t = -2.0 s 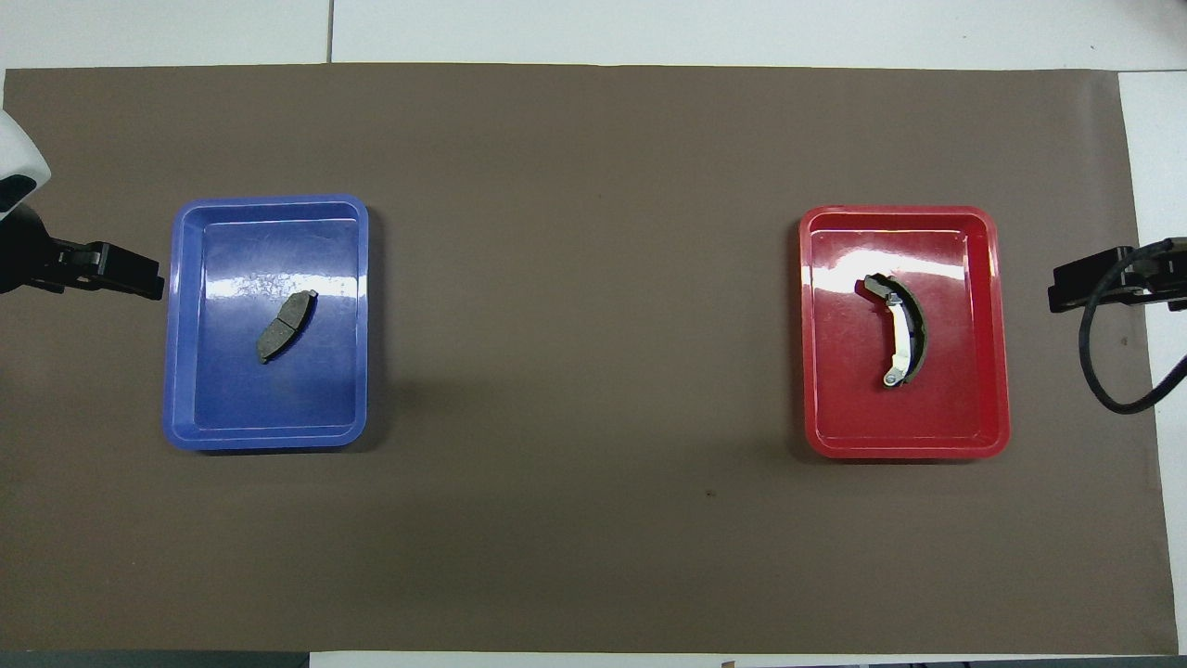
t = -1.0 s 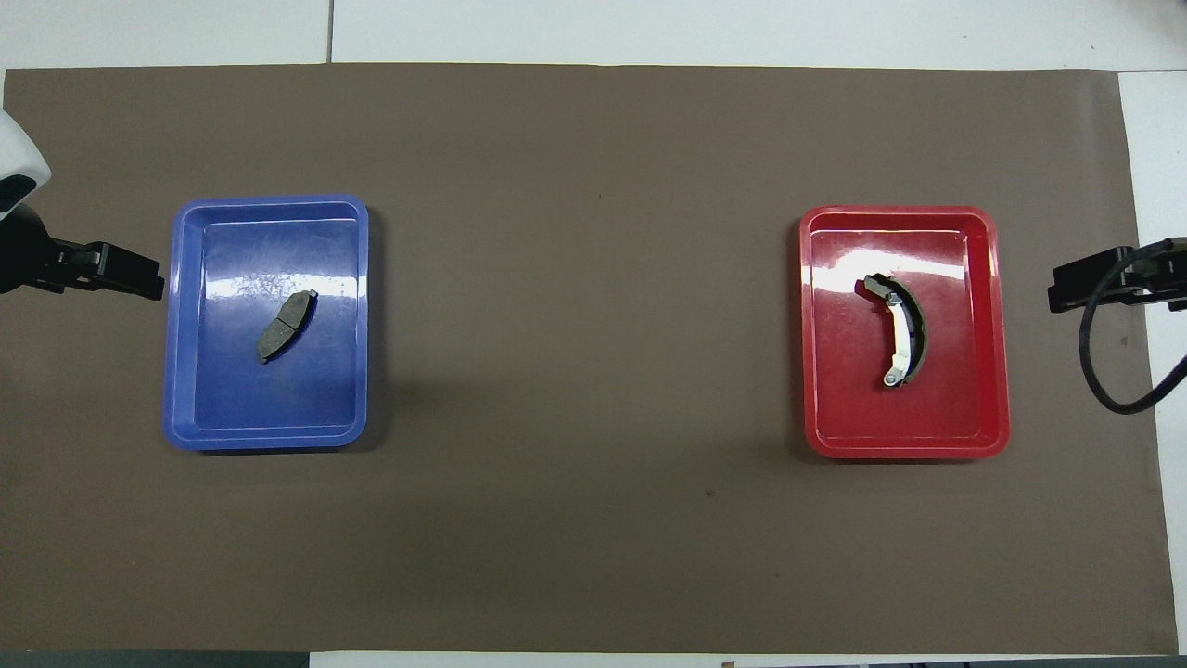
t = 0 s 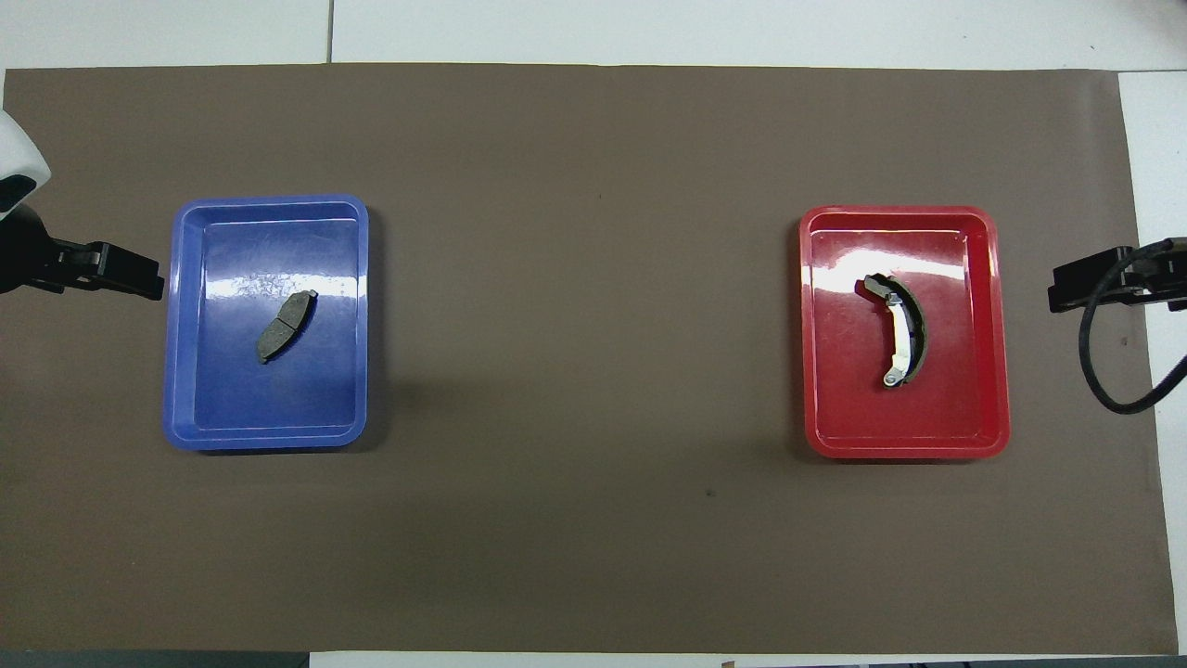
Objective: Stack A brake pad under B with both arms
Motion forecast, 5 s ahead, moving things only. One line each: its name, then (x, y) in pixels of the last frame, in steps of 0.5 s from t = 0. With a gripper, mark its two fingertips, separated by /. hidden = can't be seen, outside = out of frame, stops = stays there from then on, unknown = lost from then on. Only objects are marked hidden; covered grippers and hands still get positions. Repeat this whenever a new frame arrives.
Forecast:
small grey brake pad: (286, 325) (286, 325) (286, 325) (286, 325) (286, 325) (286, 325) (286, 325) (285, 324) (284, 320) (276, 284) (435, 306)
robot's left gripper: (145, 284)/(53, 280) (142, 284)/(50, 280) (209, 284)/(126, 276) (276, 299)/(204, 290) (288, 304)/(221, 293) (291, 325)/(231, 300) (308, 338)/(255, 306) (305, 342)/(258, 309) (290, 322)/(269, 306) (274, 282)/(249, 267) (452, 292)/(421, 288)
robot's right gripper: (1174, 296)/(1061, 298) (1174, 296)/(1061, 298) (1175, 296)/(1062, 298) (1175, 296)/(1062, 298) (1175, 296)/(1062, 298) (1175, 296)/(1062, 298) (1175, 296)/(1062, 298) (1175, 296)/(1062, 298) (1178, 297)/(1065, 298) (1175, 299)/(1064, 299) (1097, 302)/(1004, 301)

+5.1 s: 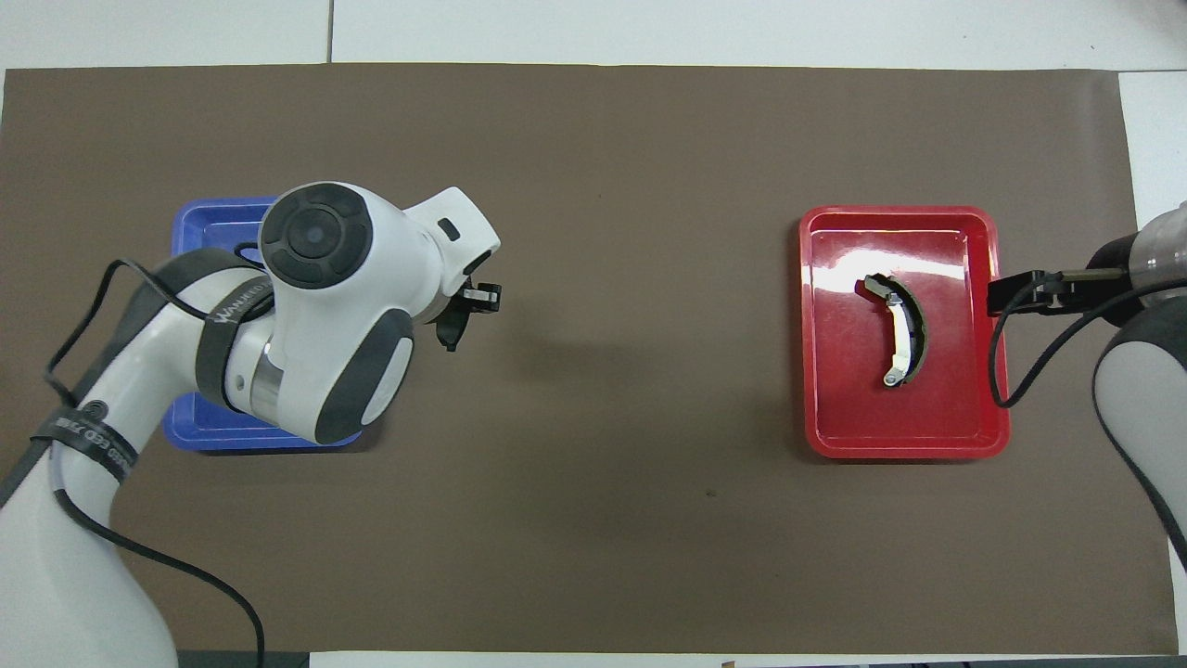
small grey brake pad: (458, 310) (557, 321) (575, 311) (575, 308) (575, 308) (575, 308) (575, 308) (575, 308) (575, 308) (575, 308) hidden
curved brake shoe with silver rib: (898, 328) (898, 328) (898, 328) (898, 328) (901, 325) (891, 312) (788, 275) (643, 263) (595, 274) (581, 289) (577, 295)
robot's left gripper: (472, 296)/(441, 293) (577, 318)/(549, 320) (584, 297)/(557, 300) (588, 295)/(554, 299) (558, 294)/(489, 301) (361, 298)/(285, 283) (177, 319)/(92, 295) (106, 309)/(11, 282) (107, 309)/(14, 286) (127, 332)/(39, 310) (126, 339)/(37, 316)
robot's right gripper: (1081, 307)/(991, 307) (980, 317)/(909, 324) (956, 320)/(890, 327) (944, 327)/(883, 337) (923, 332)/(893, 337) (933, 315)/(902, 320) (821, 277)/(788, 284) (663, 272)/(632, 274) (613, 286)/(583, 287) (607, 297)/(578, 298) (601, 300)/(572, 302)

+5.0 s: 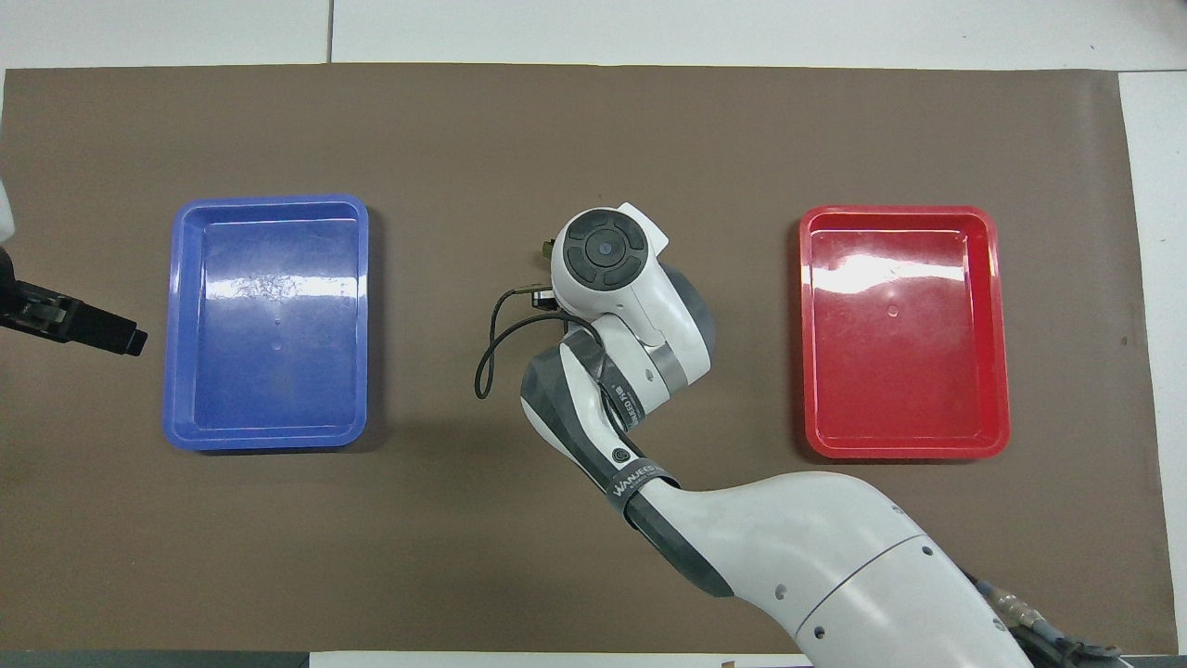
robot's left gripper: (126, 339)/(37, 316) (125, 340)/(36, 318) (122, 314)/(27, 305) (125, 296)/(28, 295) stops
robot's right gripper: (601, 300)/(572, 302) (603, 299)/(573, 301) (603, 299)/(574, 301) (610, 299)/(581, 301) (610, 299)/(581, 301) (637, 300)/(575, 306) (733, 241)/(659, 235) (985, 217)/(894, 199) outside/(1078, 282) stops

